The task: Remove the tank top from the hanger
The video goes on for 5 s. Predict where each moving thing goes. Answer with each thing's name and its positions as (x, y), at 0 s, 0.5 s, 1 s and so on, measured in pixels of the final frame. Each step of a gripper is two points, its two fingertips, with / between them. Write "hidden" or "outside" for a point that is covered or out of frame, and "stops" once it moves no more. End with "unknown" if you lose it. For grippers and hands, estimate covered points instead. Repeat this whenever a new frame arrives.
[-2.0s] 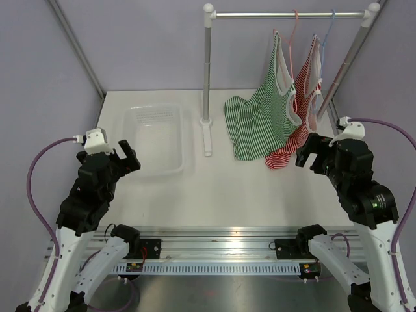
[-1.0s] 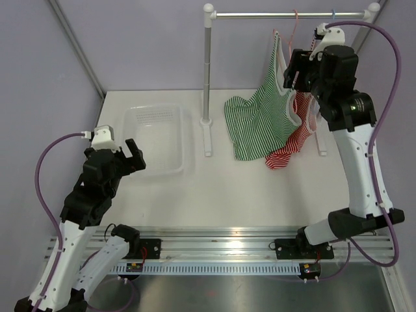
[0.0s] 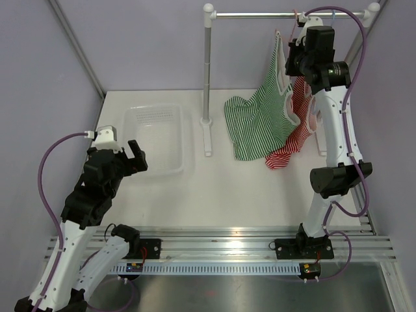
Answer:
green and white striped tank top: (264, 118) (263, 109) (259, 146) (255, 168) (252, 174) (241, 165) (242, 174) (244, 179) (243, 183) (241, 186) (239, 185)
pink wire hanger: (287, 62) (291, 49) (279, 111) (276, 136) (275, 142) (265, 141) (255, 129) (280, 73) (297, 76) (297, 89) (283, 85)
robot's left gripper: (118, 157)/(144, 152) (125, 144)/(151, 141) (191, 107)/(217, 113) (225, 103)/(245, 112) (228, 102)/(228, 102) (199, 97)/(199, 97) (209, 117)/(209, 117) (218, 131)/(218, 131) (221, 142)/(221, 142) (215, 148)/(223, 150) (193, 143)/(216, 150)
robot's right gripper: (289, 65)/(289, 65) (292, 54)/(292, 54) (285, 112)/(285, 112) (283, 144)/(283, 144) (279, 145)/(279, 145) (273, 148)/(273, 148) (266, 138)/(266, 138) (282, 103)/(282, 103) (296, 110)/(296, 110) (300, 106)/(300, 106) (285, 88)/(285, 88)

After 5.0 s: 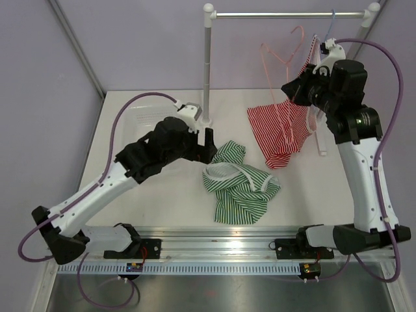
green and white striped tank top: (239, 185) (239, 185) (239, 185) (239, 185) (240, 187) (243, 190) (236, 166) (195, 127) (154, 120) (152, 130) (156, 146)
pink wire hanger: (281, 84) (269, 52) (268, 58) stops
robot's left gripper: (193, 143)/(216, 150) (179, 146)/(204, 153) (190, 151)/(213, 160) (213, 160)/(233, 171) (225, 177)/(243, 189) (237, 188)/(238, 188) (229, 152)/(229, 152) (181, 107)/(182, 107) (142, 96)/(142, 96) (137, 105)/(144, 103) (129, 112)/(153, 105)
robot's right gripper: (285, 88)/(285, 88) (272, 57)/(272, 57) (263, 67)/(277, 68) (286, 85)/(314, 86) (283, 133)/(307, 130) (281, 145)/(303, 140) (282, 147)/(305, 142) (287, 144)/(311, 139) (287, 143)/(312, 140) (288, 140)/(313, 138) (295, 120)/(322, 123)

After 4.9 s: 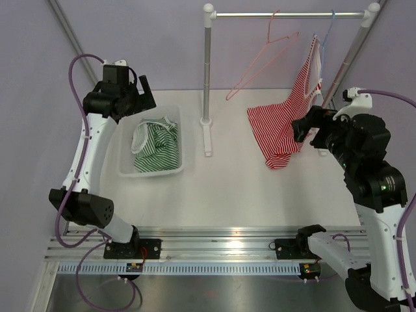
red and white striped tank top: (289, 116) (289, 116) (289, 116) (286, 117) (285, 114) (285, 112) (282, 143) (276, 170) (270, 175) (256, 166) (250, 163)
blue wire hanger: (320, 67) (320, 67) (320, 67) (313, 64) (310, 63) (311, 61) (300, 118) (285, 149) (279, 154) (265, 148) (262, 147)
robot's left gripper: (129, 111)/(153, 104) (138, 132)/(164, 130) (139, 152)/(164, 154) (140, 153)/(165, 155) (140, 153)/(166, 156) (143, 140)/(169, 141) (189, 113)/(214, 120) (228, 110)/(251, 126) (228, 115)/(235, 120) (210, 112)/(210, 112) (202, 111)/(202, 111)
robot's right gripper: (294, 122)/(321, 125) (302, 91)/(330, 95) (313, 69)/(328, 70) (316, 64)/(316, 64) (313, 63)/(313, 63) (318, 58)/(318, 58) (307, 122)/(307, 122) (289, 155)/(289, 155) (286, 155)/(286, 155) (278, 151)/(278, 151) (274, 148)/(274, 148)

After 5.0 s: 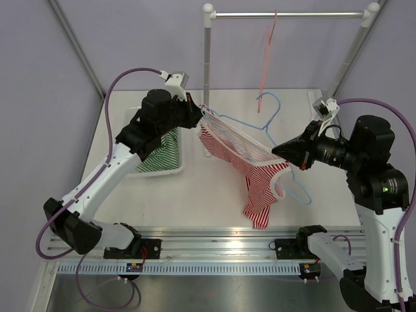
red and white striped tank top: (250, 162) (251, 173) (247, 183) (246, 183) (246, 183) (246, 183) (246, 183) (247, 183) (247, 183) (244, 184) (222, 151)
blue wire hanger: (262, 147) (259, 119) (291, 84) (313, 97) (297, 85) (288, 54) (282, 61) stops
robot's left gripper: (203, 111)/(203, 111) (216, 129)/(216, 129) (232, 154)/(232, 154) (210, 153)/(230, 161) (188, 147)/(212, 155) (186, 151)/(209, 160) (194, 155)/(216, 165) (230, 170)/(248, 184) (240, 186)/(256, 201) (248, 195)/(248, 195) (222, 143)/(223, 143)
robot's right gripper: (274, 148)/(274, 148) (273, 133)/(273, 133) (295, 109)/(295, 109) (318, 108)/(318, 108) (301, 88)/(301, 88) (292, 54)/(292, 54) (283, 61)/(298, 62) (305, 86)/(336, 89) (303, 116)/(331, 117) stops

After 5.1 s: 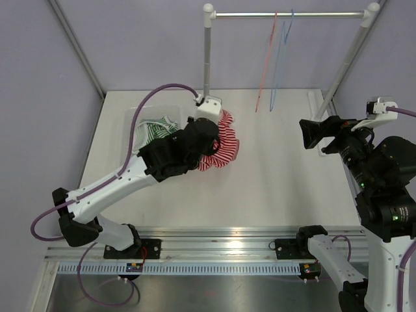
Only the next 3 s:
red and white striped tank top: (216, 142) (170, 126) (160, 137) (154, 148) stops
robot's left gripper: (208, 131)/(208, 131) (160, 114)/(160, 114) (140, 125)/(159, 123) (124, 123)/(150, 116) (104, 147)/(132, 143) (104, 164)/(132, 161) (105, 162)/(132, 159)
robot's right gripper: (303, 119)/(331, 118) (302, 120)/(330, 118) (297, 118)/(324, 116) (294, 120)/(320, 122) (292, 136)/(319, 137) (295, 150)/(323, 150) (297, 152)/(325, 151)

